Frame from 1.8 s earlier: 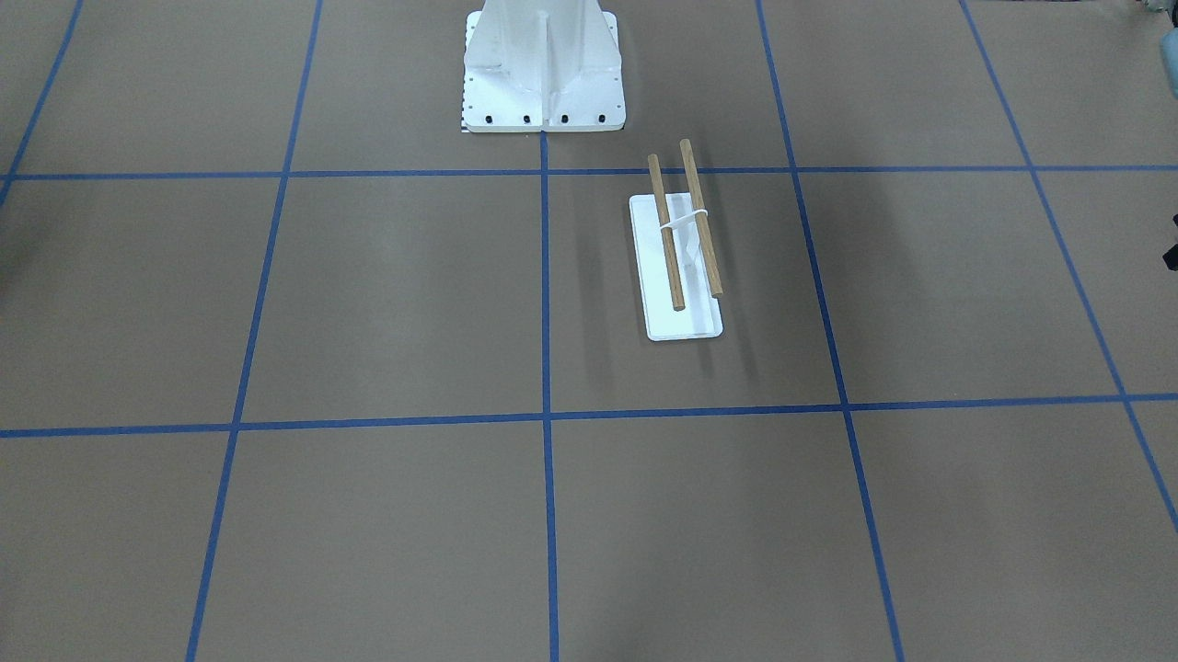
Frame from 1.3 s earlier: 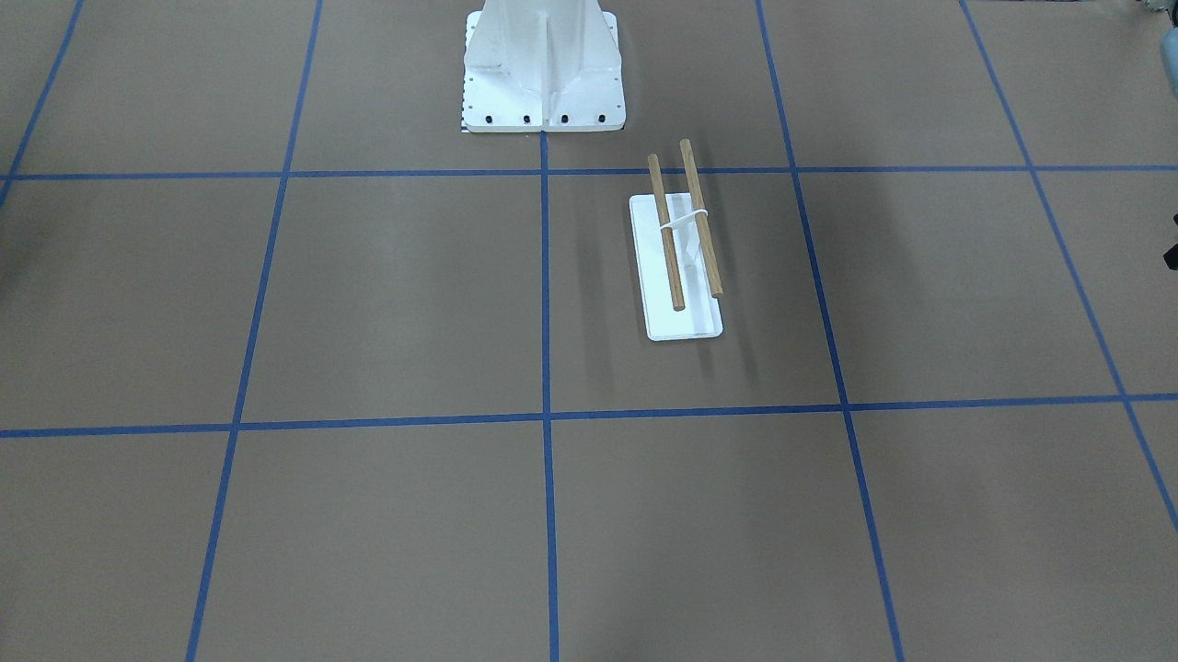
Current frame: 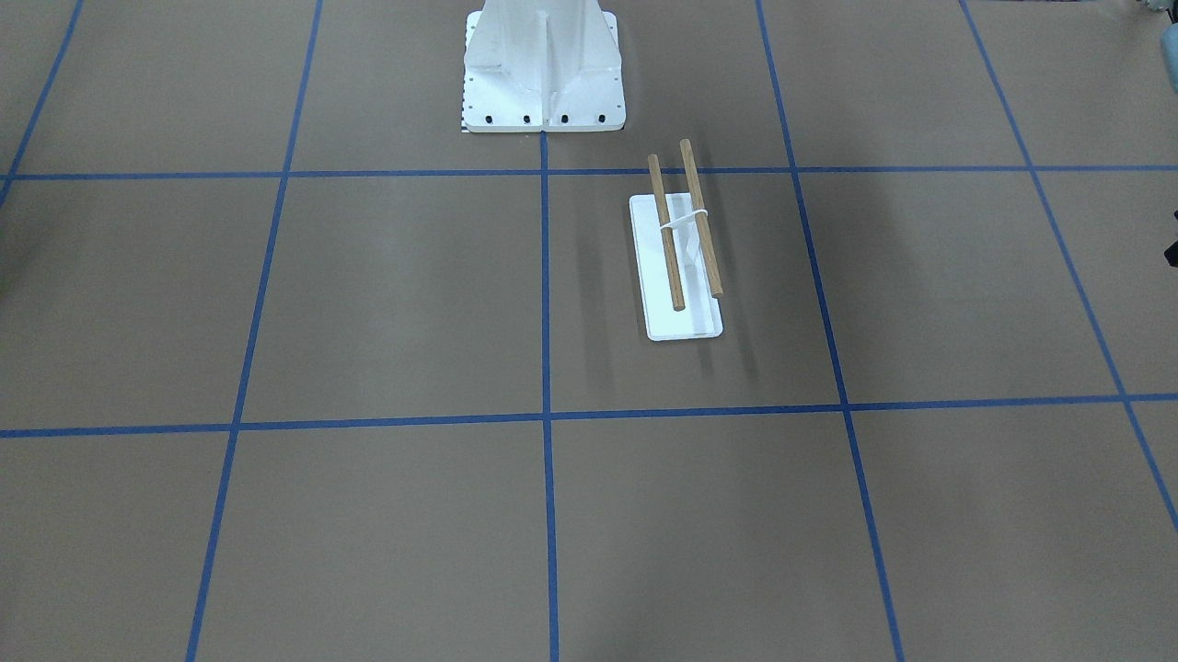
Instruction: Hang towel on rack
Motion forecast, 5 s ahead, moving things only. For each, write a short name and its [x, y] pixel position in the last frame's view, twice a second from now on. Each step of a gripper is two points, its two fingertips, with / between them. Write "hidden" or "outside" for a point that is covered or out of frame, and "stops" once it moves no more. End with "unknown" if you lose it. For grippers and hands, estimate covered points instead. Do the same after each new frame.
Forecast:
blue towel: hidden hidden hidden hidden hidden hidden hidden hidden [240, 327] [393, 296] [435, 268]
robot's left gripper: outside/[1171, 261] outside/[1171, 261] outside/[1171, 260] outside/[1172, 259] outside/[1171, 258] outside/[1165, 255] outside/[1149, 257] [1158, 280]/[1103, 266] [1048, 280]/[1004, 268] [950, 268]/[921, 273] [833, 221]/[827, 253]
robot's right gripper: outside outside outside outside outside outside outside outside [191, 290]/[189, 290] [369, 238]/[367, 239] [448, 197]/[447, 198]

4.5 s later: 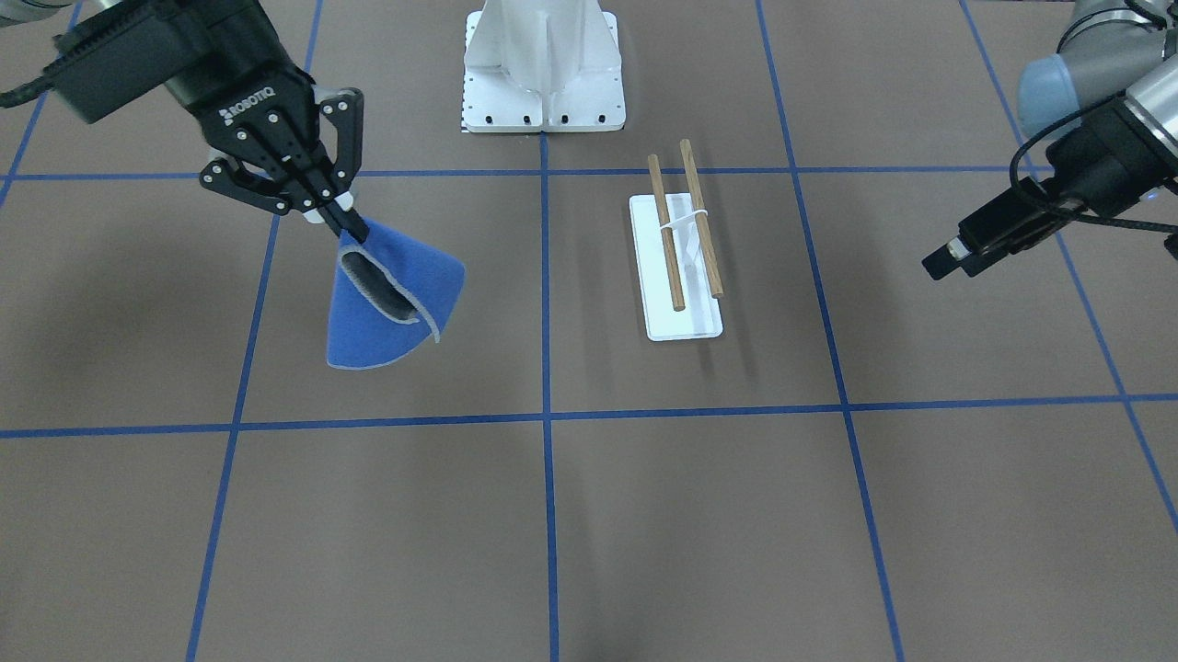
blue towel: [390, 298] [432, 270] [472, 242] [492, 233] [512, 223] [530, 203] [536, 191] [541, 180] [558, 186] [580, 193] [596, 202]
robot's left gripper: [958, 270]/[927, 272] [843, 226]/[837, 257] [711, 165]/[696, 207] [686, 151]/[671, 199] [638, 145]/[627, 196] [627, 150]/[616, 200] [620, 151]/[609, 200] [611, 157]/[601, 195] [601, 173]/[600, 176] [601, 173]/[601, 174] [610, 172]/[610, 172]
robot's right gripper: [362, 241]/[360, 242] [443, 200]/[441, 201] [488, 177]/[487, 178] [522, 170]/[520, 172] [539, 156]/[538, 157] [555, 131]/[554, 133] [567, 118]/[566, 119] [572, 117]/[571, 118] [572, 118]/[571, 120] [573, 113]/[545, 142] [505, 131]/[433, 186]

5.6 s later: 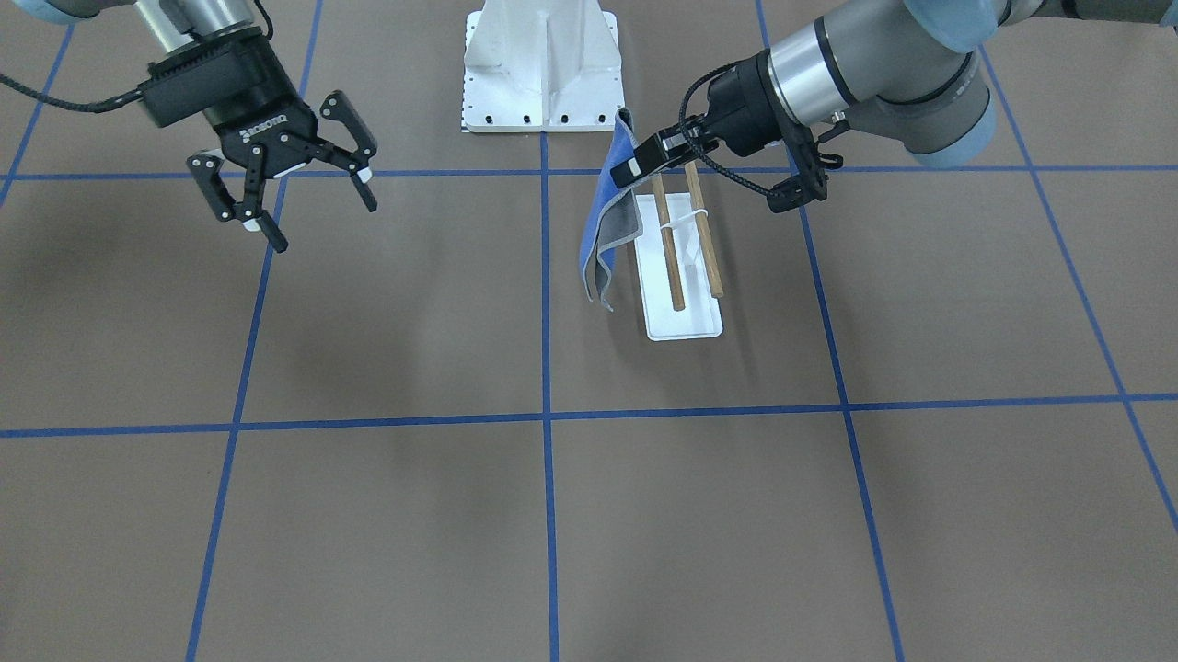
blue towel: [609, 215] [641, 220] [673, 226] [700, 231] [709, 238] [696, 248] [691, 249] [685, 250] stops
robot's left gripper: [618, 181]/[616, 181] [679, 188]/[679, 188] [725, 210]/[724, 210] [760, 222]/[760, 223] [771, 233]/[770, 234] [796, 236]/[782, 253] [854, 259]/[846, 281] [988, 312]/[977, 318] [1146, 362]/[1105, 362] outside outside
robot's right gripper: [372, 211]/[290, 248] [258, 252]/[171, 278] [211, 280]/[123, 302] [199, 287]/[111, 308] [199, 288]/[110, 309] [198, 290]/[110, 311] [168, 305]/[80, 322] [52, 339]/outside outside outside outside

